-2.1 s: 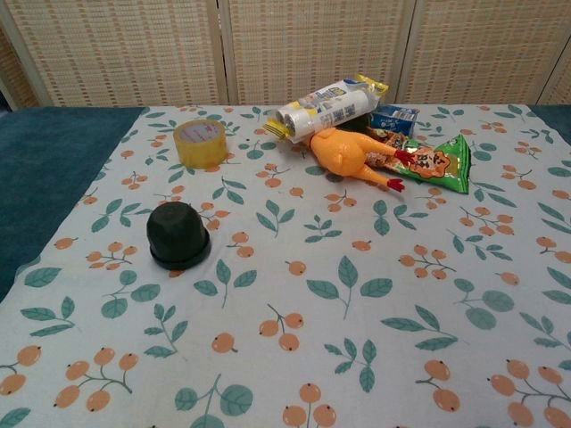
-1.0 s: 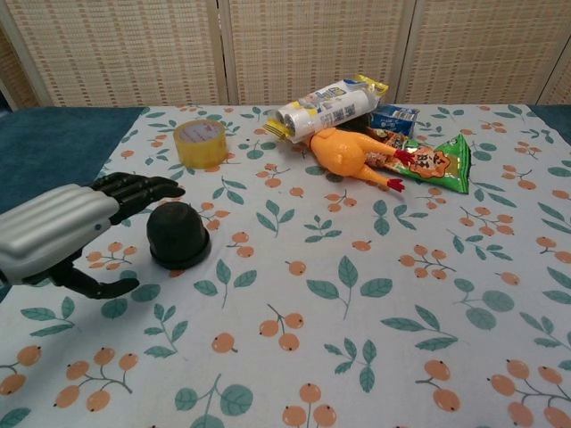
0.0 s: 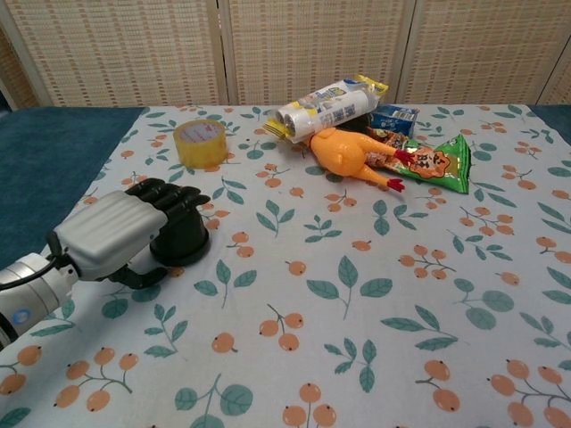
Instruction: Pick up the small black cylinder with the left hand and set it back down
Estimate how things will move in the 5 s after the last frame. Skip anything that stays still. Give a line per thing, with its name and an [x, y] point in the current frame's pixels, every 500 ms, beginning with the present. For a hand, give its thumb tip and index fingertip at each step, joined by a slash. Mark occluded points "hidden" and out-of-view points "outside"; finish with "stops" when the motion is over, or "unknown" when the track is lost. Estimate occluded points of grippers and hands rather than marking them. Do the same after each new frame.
black dice cup: [177, 228] [176, 223] [178, 221] [156, 170] [139, 132] [191, 226] [137, 137] [96, 79] [111, 114] [120, 141] [153, 192]
round black dice tray: [180, 243] [179, 236] [182, 235] [165, 183] [157, 145] [213, 237] [157, 137] [101, 61] [130, 116] [130, 155] [157, 204]
left robot hand: [164, 271]/[208, 199] [163, 260]/[205, 193] [165, 257]/[204, 193] [150, 208]/[176, 134] [141, 173]/[153, 87] [186, 264]/[209, 185] [136, 149]/[137, 109] [78, 53]/[128, 102] [112, 125]/[121, 96] [112, 180]/[144, 105] [136, 224]/[184, 162]

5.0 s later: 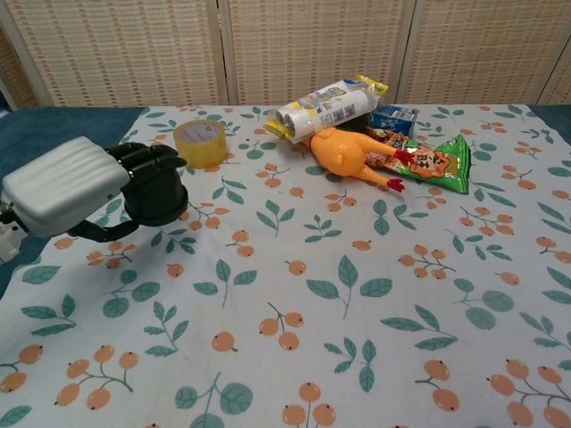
black dice cup: [153, 192] [158, 222] [156, 227] [156, 227] [155, 228] [153, 228] [152, 227] [152, 225] [155, 222] [160, 217] [137, 198]
round black dice tray: [157, 204] [161, 235] [160, 241] [160, 241] [159, 241] [157, 242] [156, 241] [157, 239] [160, 240] [167, 250] [167, 250]
left robot hand: [136, 224]/[184, 162] [139, 255]/[190, 193] [141, 259]/[192, 189] [146, 255]/[193, 180] [141, 246]/[183, 184] [139, 247]/[176, 205] [139, 247]/[176, 205] [140, 245]/[176, 202] [142, 241]/[177, 197] [149, 231]/[179, 190] [129, 214]/[156, 168]

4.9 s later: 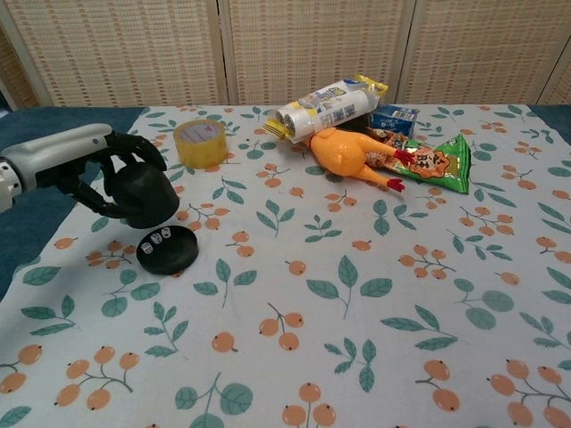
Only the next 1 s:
black dice cup: [145, 195] [107, 210] [107, 210]
left robot hand: [138, 211]/[164, 169] [90, 223]/[126, 168] [86, 183]/[114, 104]

